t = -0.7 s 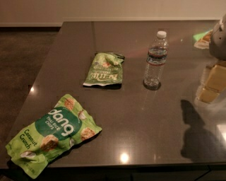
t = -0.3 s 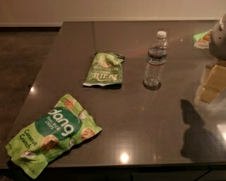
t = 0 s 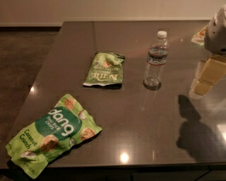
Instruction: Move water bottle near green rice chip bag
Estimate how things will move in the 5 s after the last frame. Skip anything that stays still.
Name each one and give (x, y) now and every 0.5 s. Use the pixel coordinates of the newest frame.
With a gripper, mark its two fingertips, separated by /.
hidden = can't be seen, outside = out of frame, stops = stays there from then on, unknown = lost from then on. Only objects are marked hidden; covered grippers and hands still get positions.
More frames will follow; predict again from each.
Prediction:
clear plastic water bottle: (156, 61) (156, 61) (156, 61) (156, 61) (156, 61) (156, 61) (155, 60) (153, 60) (147, 65) (139, 73) (130, 82)
robot gripper with yellow fingers: (194, 96)/(192, 40) (185, 80)/(189, 31) (175, 69)/(184, 27) (167, 67)/(176, 30) (160, 66)/(169, 34) (155, 66)/(162, 39) (151, 64)/(157, 44) (149, 61)/(153, 49) (143, 65)/(145, 56) (134, 74)/(137, 64) (126, 84)/(127, 72)

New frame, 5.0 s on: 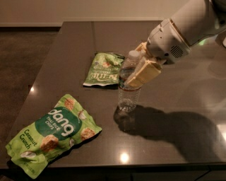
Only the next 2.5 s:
clear plastic water bottle: (130, 82) (125, 86) (121, 89) (118, 92) (116, 93) (115, 93)
robot gripper with yellow fingers: (126, 84)/(127, 72) (121, 89)/(122, 77) (117, 93)/(119, 80) (113, 95)/(115, 83) (111, 97)/(114, 80) (111, 98)/(113, 77)

